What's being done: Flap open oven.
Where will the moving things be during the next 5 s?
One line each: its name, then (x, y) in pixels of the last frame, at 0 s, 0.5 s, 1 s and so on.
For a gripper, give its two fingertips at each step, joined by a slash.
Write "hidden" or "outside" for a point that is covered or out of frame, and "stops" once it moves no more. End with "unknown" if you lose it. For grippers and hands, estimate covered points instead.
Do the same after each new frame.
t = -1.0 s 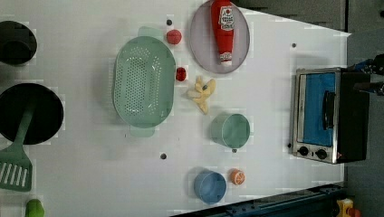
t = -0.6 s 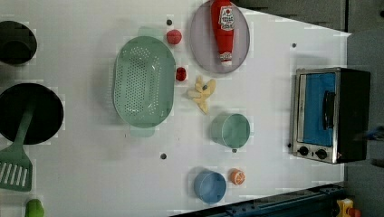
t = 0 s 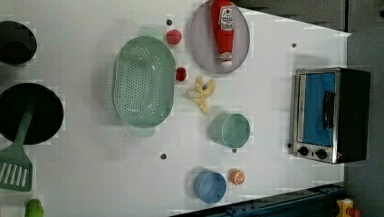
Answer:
blue oven door with black handle: (319, 110) (319, 110) (319, 110) (319, 110) (319, 110) (319, 110) (319, 110) (315, 109) (310, 109) (298, 108) (286, 108)
robot gripper: outside (362, 146)/(365, 150) outside (365, 117)/(368, 119) (358, 116)/(360, 118) (345, 114)/(348, 116) (333, 111)/(335, 114) (320, 111)/(321, 113) (306, 111)/(307, 114) (289, 111)/(290, 114) (273, 109)/(273, 113)

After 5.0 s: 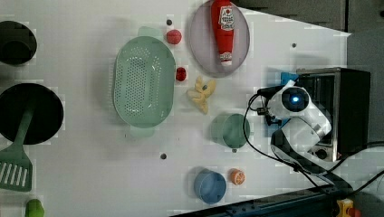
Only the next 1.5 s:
robot gripper: (273, 110)/(274, 114) (271, 98)/(271, 103) (319, 87)/(321, 92) (363, 101)/(366, 106)

